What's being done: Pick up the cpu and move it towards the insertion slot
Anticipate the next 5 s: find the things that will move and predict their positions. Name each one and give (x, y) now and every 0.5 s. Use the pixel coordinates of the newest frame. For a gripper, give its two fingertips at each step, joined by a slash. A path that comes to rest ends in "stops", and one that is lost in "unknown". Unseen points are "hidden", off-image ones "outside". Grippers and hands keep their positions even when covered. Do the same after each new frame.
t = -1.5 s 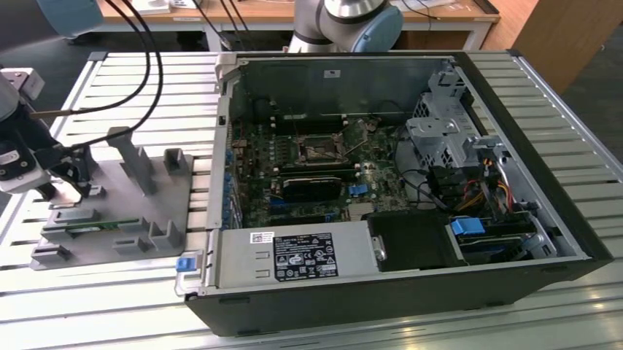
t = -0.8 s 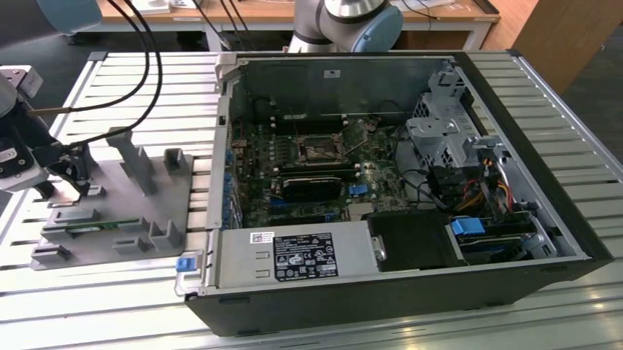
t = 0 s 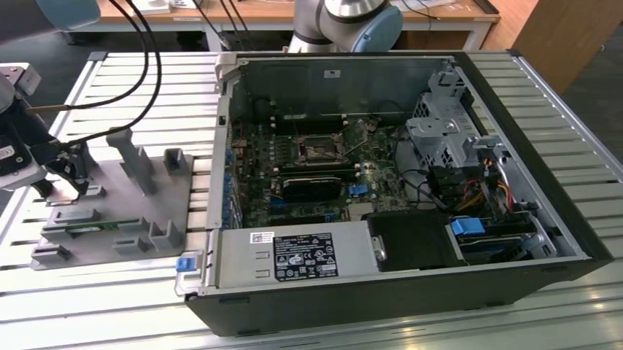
silver square CPU: (61, 192) (60, 191) (60, 190) (59, 189) (58, 187) (56, 186) (55, 184) (54, 183) stops
gripper: (81, 190)/(50, 192) (80, 189)/(49, 191) (80, 188)/(49, 190) (79, 187)/(48, 189) (78, 186)/(47, 188) (77, 185)/(45, 187) (76, 184)/(44, 186) (75, 183)/(43, 185) stops

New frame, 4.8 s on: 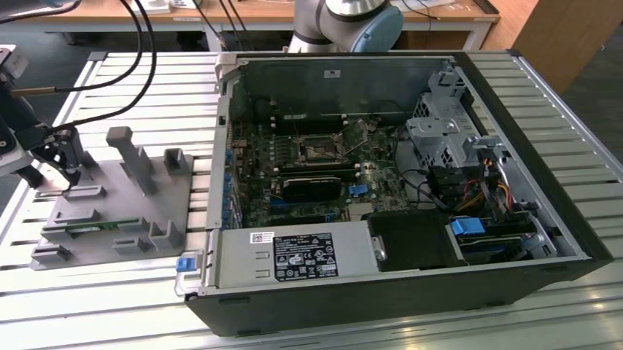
silver square CPU: (52, 181) (51, 180) (50, 179) (49, 178) (48, 177) (47, 176) (46, 175) stops
gripper: (73, 180)/(40, 182) (72, 179)/(39, 181) (71, 178)/(38, 180) (70, 177)/(37, 179) (69, 176)/(36, 178) (68, 175)/(35, 177) (67, 174)/(34, 176) (66, 173)/(33, 175) stops

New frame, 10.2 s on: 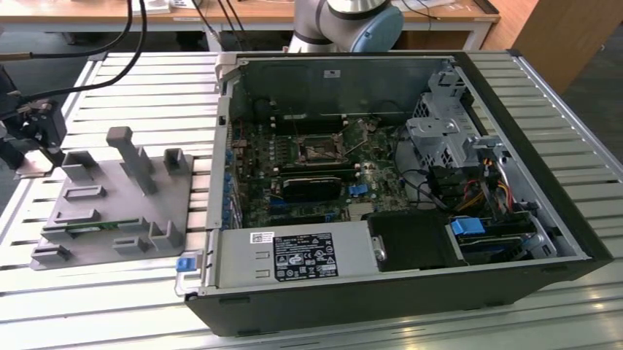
silver square CPU: (34, 163) (33, 162) (32, 161) (31, 160) (28, 158) (23, 154) (19, 149) (14, 145) (9, 140) (4, 135) (1, 130)
gripper: (56, 161)/(21, 163) (56, 161)/(21, 163) (55, 160)/(20, 162) (54, 159)/(18, 161) (51, 156)/(15, 158) (47, 151)/(11, 153) (42, 146)/(5, 148) (39, 142)/(1, 144) (35, 137)/outside (30, 132)/outside (25, 126)/outside

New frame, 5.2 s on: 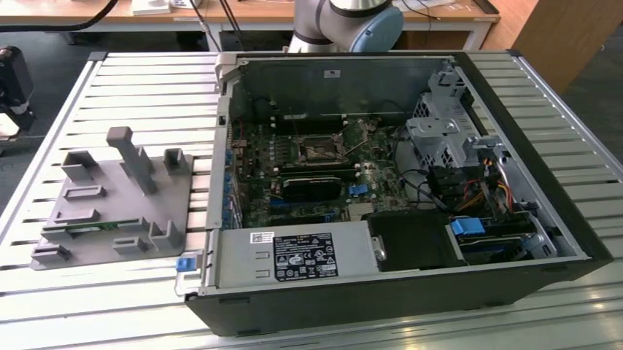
silver square CPU: (0, 127) (0, 122) (0, 118) (0, 115) hidden hidden hidden hidden hidden (0, 90) (2, 90)
gripper: (24, 124)/outside (19, 120)/outside (14, 113)/outside (9, 108)/outside (3, 102)/outside outside outside outside (4, 88)/outside (15, 88)/outside (22, 87)/outside

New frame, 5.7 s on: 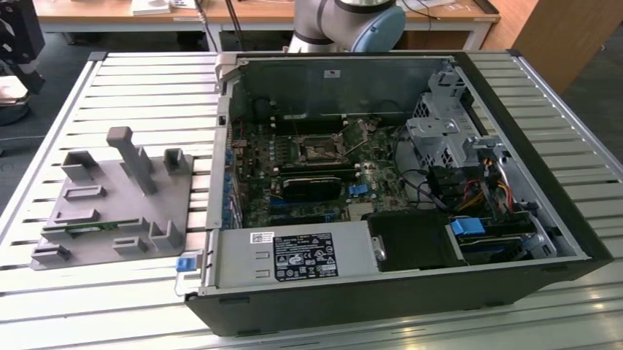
silver square CPU: (6, 89) (12, 89) (19, 89) (26, 89) (32, 89) (39, 89) (45, 88) (51, 88) (57, 88) (63, 88) (68, 87)
gripper: (33, 87)/outside (38, 87)/outside (45, 87)/(1, 88) (53, 87)/(9, 88) (59, 86)/(15, 88) (66, 86)/(23, 88) (72, 86)/(29, 88) (77, 86)/(34, 87) (82, 86)/(39, 87) (87, 86)/(44, 87) (93, 86)/(51, 87)

